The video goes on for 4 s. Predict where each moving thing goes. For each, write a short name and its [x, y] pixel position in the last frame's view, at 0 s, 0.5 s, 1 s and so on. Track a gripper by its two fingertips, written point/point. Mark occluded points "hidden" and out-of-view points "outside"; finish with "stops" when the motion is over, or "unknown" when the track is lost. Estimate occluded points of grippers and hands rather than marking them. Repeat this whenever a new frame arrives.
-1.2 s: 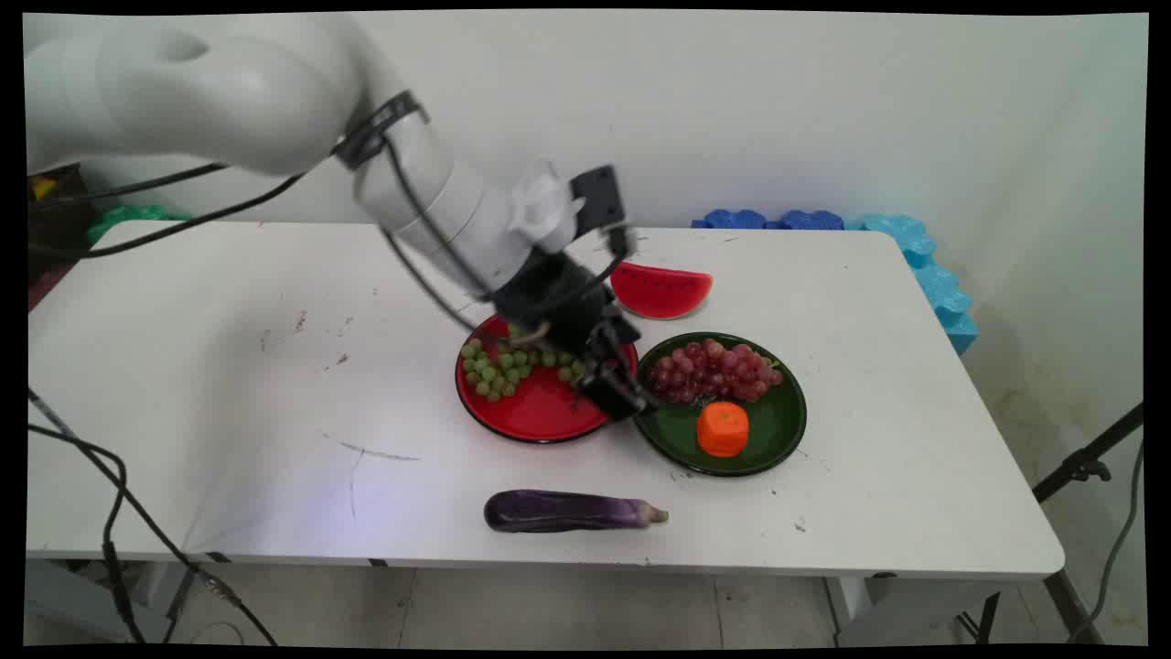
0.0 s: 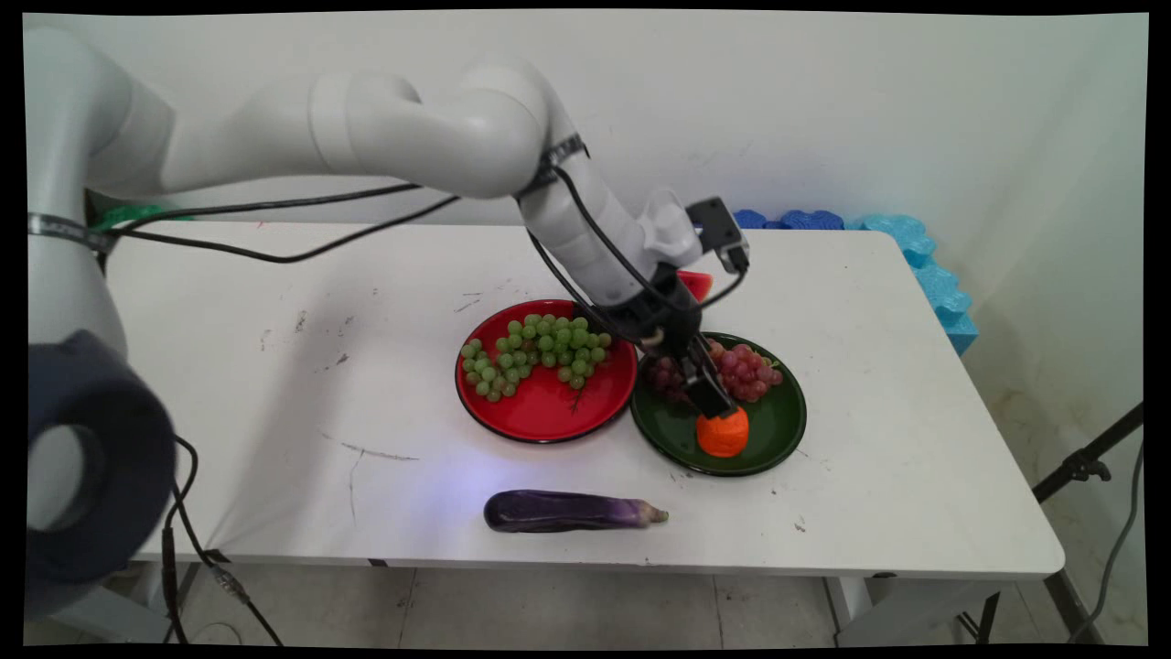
orange toy fruit: [723, 428] [722, 428] [721, 427] [718, 416] [695, 374] [641, 374] [589, 416] [591, 455] [601, 462]
black robot gripper: [719, 416]/[730, 403] [719, 424]/[727, 405] [719, 433]/[725, 408] [716, 429]/[720, 400] [688, 387]/[697, 357] [630, 390]/[644, 357] [576, 436]/[592, 400] [578, 475]/[593, 439] [585, 497]/[599, 432]

